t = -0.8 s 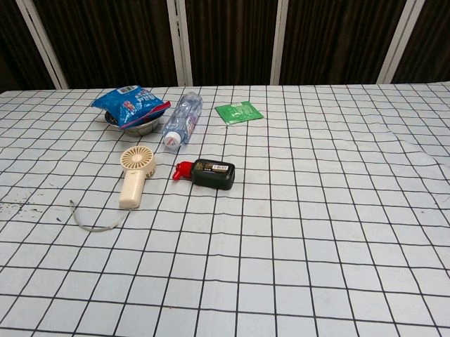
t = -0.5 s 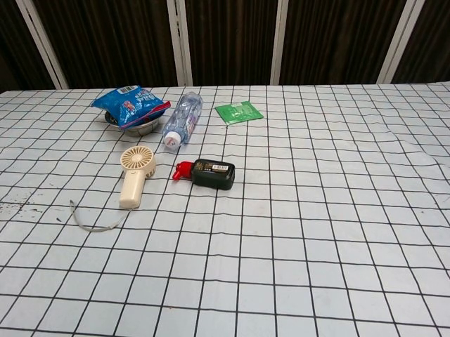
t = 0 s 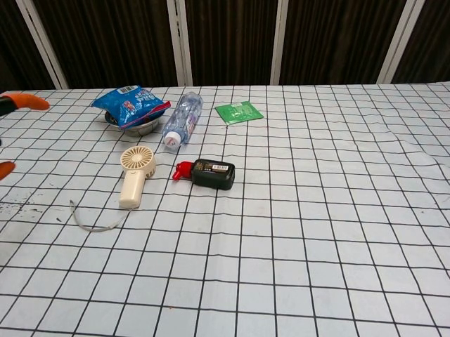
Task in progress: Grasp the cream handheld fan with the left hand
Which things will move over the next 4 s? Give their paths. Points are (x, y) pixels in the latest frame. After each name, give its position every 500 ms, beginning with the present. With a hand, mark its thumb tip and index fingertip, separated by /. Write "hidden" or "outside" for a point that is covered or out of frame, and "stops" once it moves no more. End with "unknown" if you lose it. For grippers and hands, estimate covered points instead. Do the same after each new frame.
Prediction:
left robot hand: (15, 164)/(49, 107) (80, 189)/(110, 145) (108, 205)/(137, 164) (110, 212)/(139, 171) (108, 208)/(136, 166) (103, 213)/(134, 171) (107, 213)/(136, 171) (105, 213)/(136, 171) (120, 164)/(143, 130)

